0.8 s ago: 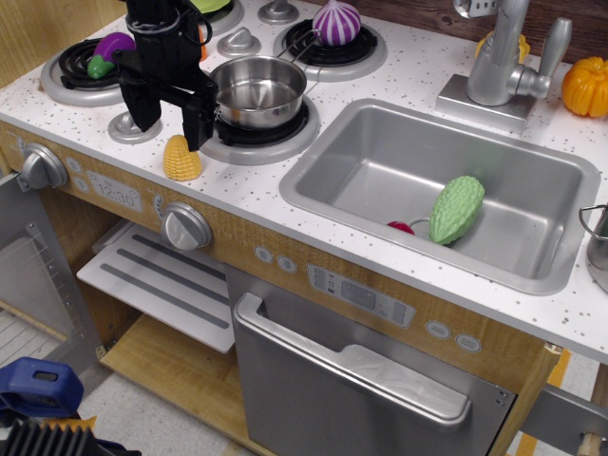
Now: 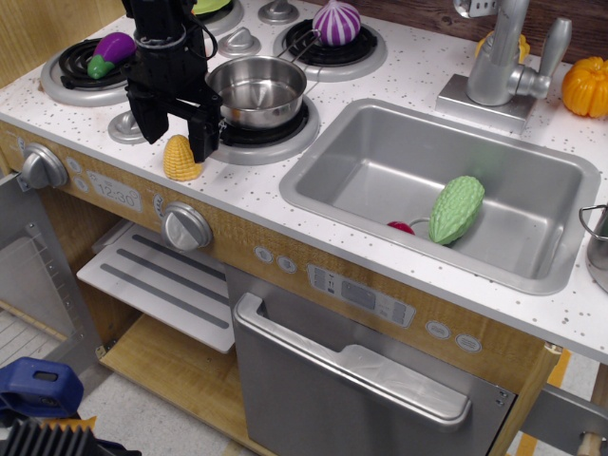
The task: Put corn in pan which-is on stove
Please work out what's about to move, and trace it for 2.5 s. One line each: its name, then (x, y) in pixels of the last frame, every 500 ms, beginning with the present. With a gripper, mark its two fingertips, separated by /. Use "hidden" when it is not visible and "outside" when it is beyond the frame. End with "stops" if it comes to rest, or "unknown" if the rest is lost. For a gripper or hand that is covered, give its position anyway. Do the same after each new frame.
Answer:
yellow toy corn: (181, 159) (181, 159) (179, 160) (185, 128) (200, 74) (211, 31)
black robot gripper: (153, 142)/(200, 161) (155, 148)/(200, 165) (154, 159)/(192, 174) (162, 129)/(197, 144) (177, 73)/(212, 92) (188, 28)/(225, 50)

